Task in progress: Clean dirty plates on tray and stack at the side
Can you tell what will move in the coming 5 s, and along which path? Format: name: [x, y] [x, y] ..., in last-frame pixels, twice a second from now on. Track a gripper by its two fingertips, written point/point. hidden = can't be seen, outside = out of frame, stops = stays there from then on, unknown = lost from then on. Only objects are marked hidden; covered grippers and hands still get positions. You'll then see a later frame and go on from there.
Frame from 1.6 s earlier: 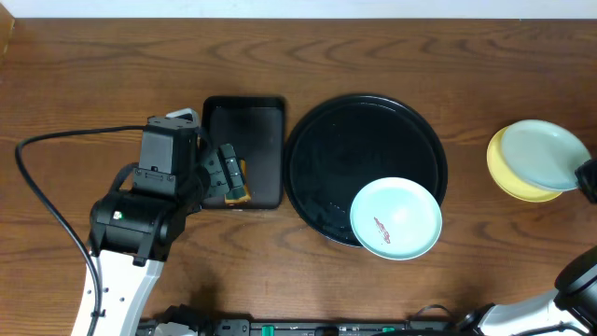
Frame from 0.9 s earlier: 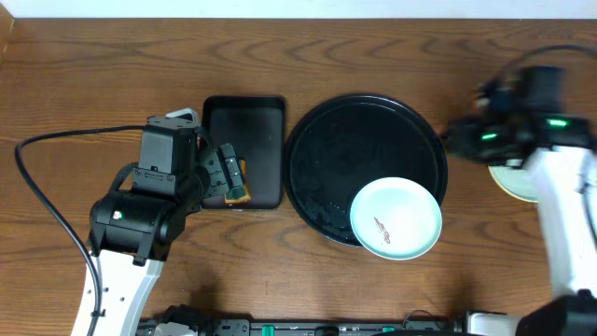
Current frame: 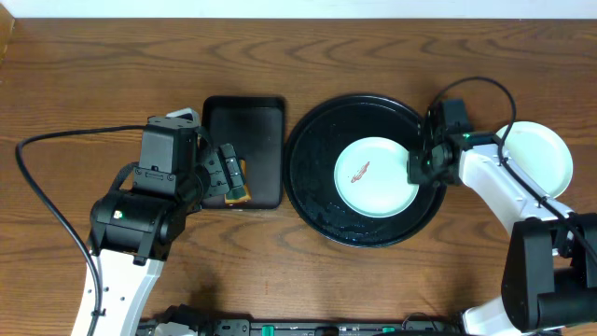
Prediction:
pale green plate: [376, 177] [376, 177] [375, 174] [369, 162] stops
robot's left gripper: [189, 165]/[236, 155] [189, 165]/[236, 155] [189, 165]/[236, 155] [196, 167]/[242, 157] [208, 173]/[251, 164] [217, 181]/[255, 174] [229, 182]/[246, 180] [231, 176]/[244, 174] [237, 170]/[239, 170] [228, 162]/[250, 159] [240, 195]/[250, 193]
robot's right gripper: [419, 173]/[419, 173] [412, 166]/[421, 167] [411, 192]/[412, 192] [408, 150]/[408, 150] [398, 156]/[410, 155] [406, 159]/[406, 159] stops

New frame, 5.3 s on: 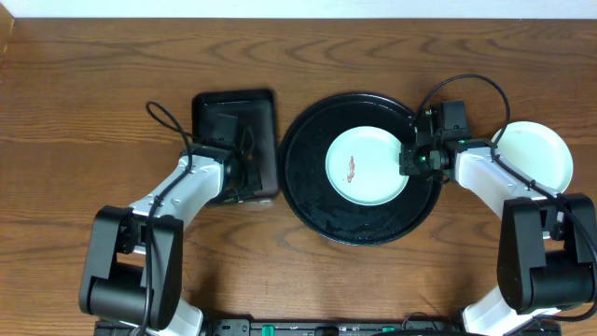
green and yellow sponge: hidden [246, 172] [247, 170] [264, 161] [339, 148] [349, 159] [350, 163] [368, 170] [344, 166] hidden [229, 166]
robot's left gripper: [246, 189]/[248, 189] [238, 170]/[253, 168] [246, 167]/[247, 167] [255, 130]/[256, 129] [345, 131]/[347, 131] [356, 161]/[358, 161] [328, 159]/[330, 159] [373, 166]/[375, 166] [329, 163]/[331, 163] [300, 131]/[302, 131] [240, 133]/[243, 133]

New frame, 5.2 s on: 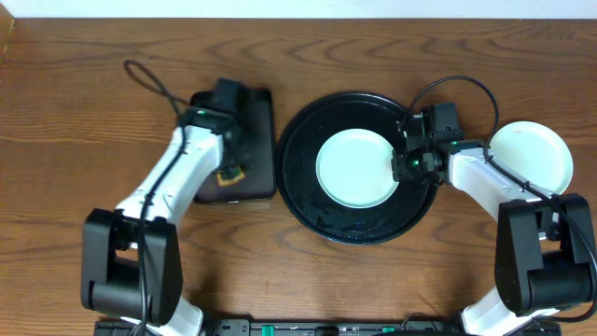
pale green plate: [357, 168] [358, 170] [312, 148] [265, 126] [239, 110] [236, 100] [244, 106] [296, 103] [427, 100] [534, 138] [532, 161]
robot's left gripper: [224, 154]/[226, 153] [214, 155]/[242, 147] [194, 151]/[235, 140] [192, 165]/[236, 153] stops
robot's right gripper: [397, 165]/[397, 165] [396, 164]/[396, 164] [364, 99]/[364, 99] [280, 94]/[280, 94] [274, 84]/[274, 84] [264, 80]/[264, 80] [266, 79]/[266, 79] [326, 89]/[326, 89] [476, 95]/[476, 95] [582, 177]/[582, 177] [553, 118]/[567, 140]

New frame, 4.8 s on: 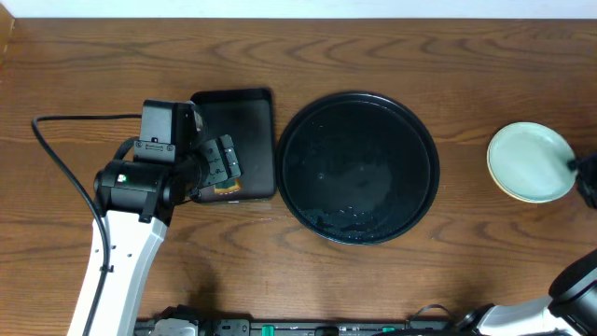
robot's left gripper: [192, 165]/[236, 153] [192, 165]/[236, 153] [192, 165]/[236, 153] [192, 165]/[236, 153] [192, 165]/[236, 153] [192, 165]/[236, 153] [192, 165]/[236, 153] [153, 178]/[199, 165] [144, 194]/[189, 185] [161, 194]/[202, 186] [161, 194]/[203, 187]
robot's right gripper: [568, 159]/[579, 181] [467, 103]/[504, 110] [429, 142]/[473, 136] [449, 174]/[501, 174] [451, 193]/[500, 195] [446, 189]/[495, 191] stops

